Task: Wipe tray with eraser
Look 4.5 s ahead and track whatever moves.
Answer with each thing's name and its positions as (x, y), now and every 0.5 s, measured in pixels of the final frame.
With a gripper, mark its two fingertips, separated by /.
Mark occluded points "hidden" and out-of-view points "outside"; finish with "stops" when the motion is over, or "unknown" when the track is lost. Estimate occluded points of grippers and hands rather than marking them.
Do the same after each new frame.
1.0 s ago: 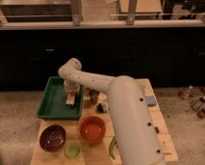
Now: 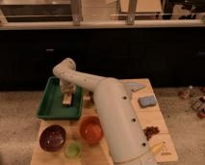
wooden eraser: (68, 99) (62, 103) (65, 104) (69, 101) (70, 100) (70, 101) (70, 102) (69, 100) (63, 100) (63, 105)
robot's right gripper: (69, 92)/(67, 92) (61, 94)/(59, 95) (63, 99)/(61, 99) (70, 94)/(69, 94) (67, 92)/(65, 92) (60, 96)/(58, 97) (65, 98)/(63, 99) (69, 93)/(67, 93) (62, 93)/(60, 93) (60, 98)/(58, 99)

